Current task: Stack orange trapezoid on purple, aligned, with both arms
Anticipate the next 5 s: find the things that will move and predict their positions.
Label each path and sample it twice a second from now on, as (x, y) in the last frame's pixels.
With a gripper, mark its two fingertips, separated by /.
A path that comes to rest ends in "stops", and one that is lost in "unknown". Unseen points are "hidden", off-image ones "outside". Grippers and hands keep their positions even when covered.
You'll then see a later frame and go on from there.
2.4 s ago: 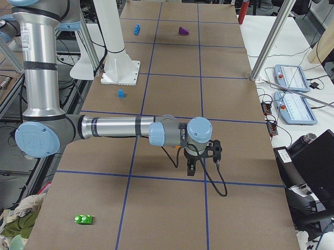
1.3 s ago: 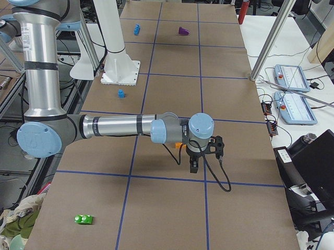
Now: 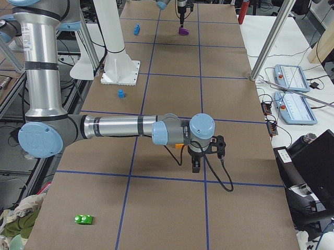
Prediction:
purple trapezoid block: (183, 31) (183, 31) (183, 31) (184, 31) (186, 35) (191, 46) (192, 56) (191, 65) (191, 74) stops
robot's left gripper: (183, 23)/(182, 28) (182, 27)/(181, 32) (182, 28)/(181, 33) (181, 30)/(181, 32) (185, 31)/(184, 33) (190, 44)/(189, 46) (192, 59)/(190, 62) (190, 68)/(188, 70) (190, 72)/(187, 75) (192, 71)/(187, 75) (198, 61)/(191, 67)
robot's right gripper: (195, 150)/(195, 168) (195, 149)/(196, 168) (195, 149)/(196, 167) (196, 148)/(197, 167) (199, 147)/(200, 165) (199, 147)/(200, 165) (200, 147)/(200, 165) (199, 147)/(200, 165) (199, 148)/(199, 166) (199, 147)/(199, 165) (197, 140)/(197, 157)

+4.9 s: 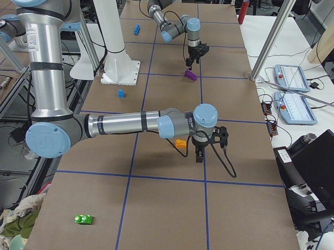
orange trapezoid block: (181, 144) (181, 144) (181, 144) (181, 144) (181, 144) (181, 144) (181, 144) (189, 132) (199, 107) (204, 78) (199, 66)
robot's left gripper: (197, 64)/(190, 70) (197, 51)/(190, 57) (194, 40)/(188, 46) (194, 38)/(187, 45) (194, 38)/(187, 45) (193, 38)/(187, 45) (193, 38)/(187, 45) (193, 38)/(187, 45) (197, 32)/(190, 39) (201, 19)/(195, 26) (202, 9)/(197, 16)
robot's right gripper: (198, 142)/(198, 159) (190, 135)/(191, 151) (183, 133)/(184, 147) (178, 133)/(180, 146) (177, 135)/(179, 148) (179, 138)/(180, 150) (178, 142)/(179, 147) (183, 136)/(184, 141) (199, 107)/(199, 111) (202, 75)/(201, 79) (196, 64)/(194, 67)

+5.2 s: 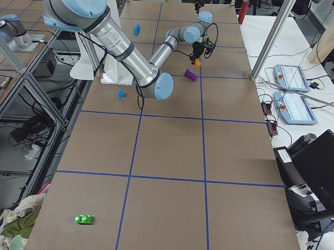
orange trapezoid block: (197, 63) (194, 63) (192, 64) (191, 66) (191, 67) (191, 68) stops
robot's right gripper: (195, 62)/(193, 65) (192, 61)/(189, 63) (190, 64)/(187, 66) (191, 66)/(188, 68) (190, 67)/(187, 68) (190, 68)/(187, 70) stops

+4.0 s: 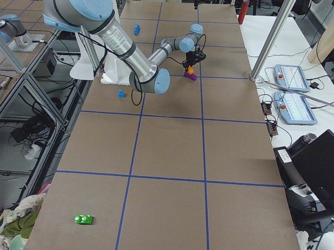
robot's left gripper: (199, 3)/(195, 9) (199, 3)/(195, 9) (199, 3)/(195, 9) (199, 2)/(195, 9) (199, 2)/(195, 9) (199, 1)/(195, 8) outside/(193, 3) outside outside stops
robot's right gripper: (189, 70)/(186, 71) (189, 70)/(186, 72) (189, 70)/(186, 72) (191, 68)/(185, 72) (197, 56)/(189, 63) (203, 66)/(198, 75) (208, 110)/(208, 123) (199, 146)/(202, 163) (195, 155)/(198, 173) (194, 158)/(195, 177) (190, 159)/(188, 177)

